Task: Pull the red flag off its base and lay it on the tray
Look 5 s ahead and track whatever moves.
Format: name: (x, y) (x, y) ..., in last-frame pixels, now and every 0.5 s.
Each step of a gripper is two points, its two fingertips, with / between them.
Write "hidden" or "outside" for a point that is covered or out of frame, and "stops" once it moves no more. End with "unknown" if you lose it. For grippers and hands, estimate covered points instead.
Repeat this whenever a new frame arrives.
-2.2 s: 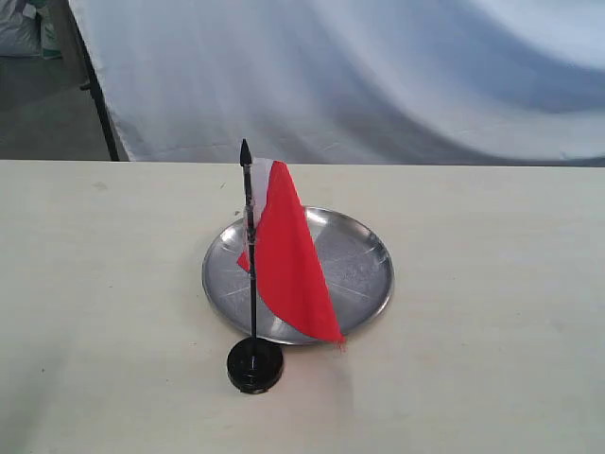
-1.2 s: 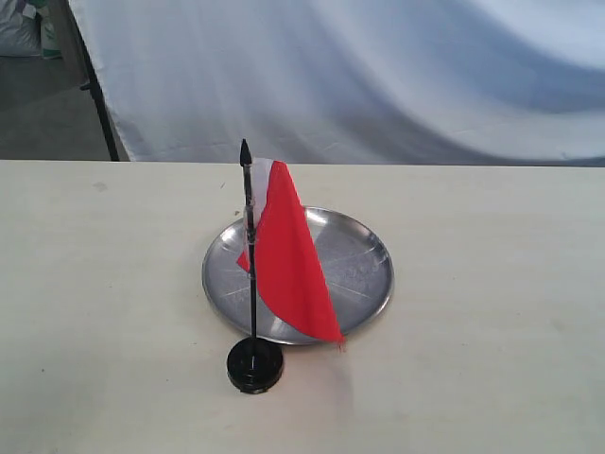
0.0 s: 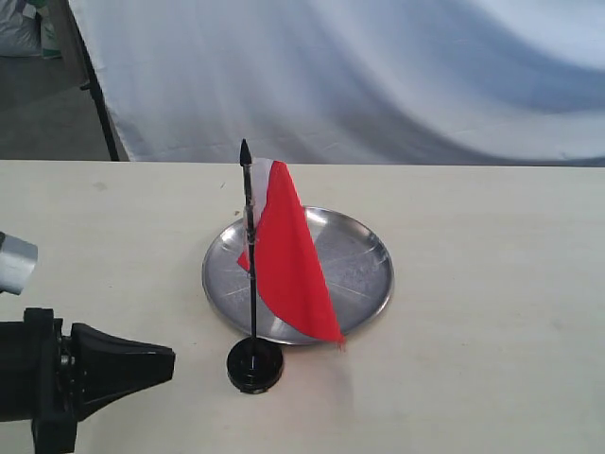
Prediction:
red flag on black pole: (285, 255) (285, 255) (285, 255) (285, 255) (285, 255) (285, 255) (269, 235) (260, 180) (267, 186) (280, 225) (284, 236)
robot's left gripper: (132, 306)/(132, 306) (172, 310)/(191, 332) (188, 286)/(214, 313) (194, 262)/(217, 284) (194, 232)/(222, 255) (201, 269)/(220, 285) (215, 280)/(217, 282) (230, 228)/(233, 229) (244, 232)/(246, 231) (250, 233)/(262, 227) (273, 201)/(276, 199)

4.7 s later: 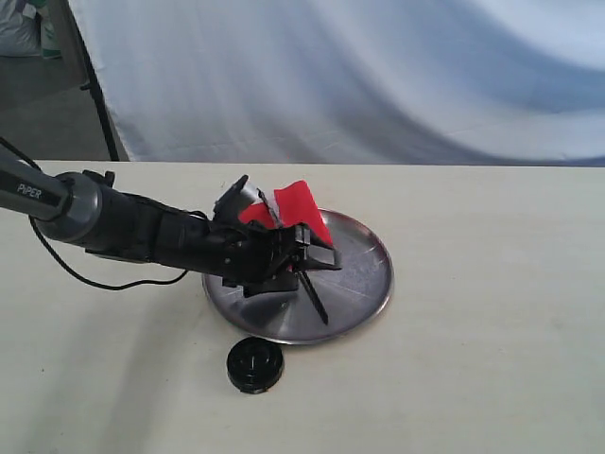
robot's left gripper: (253, 239)/(287, 216) (260, 142)/(260, 142) (62, 58)/(62, 58) outside outside outside outside outside outside outside outside

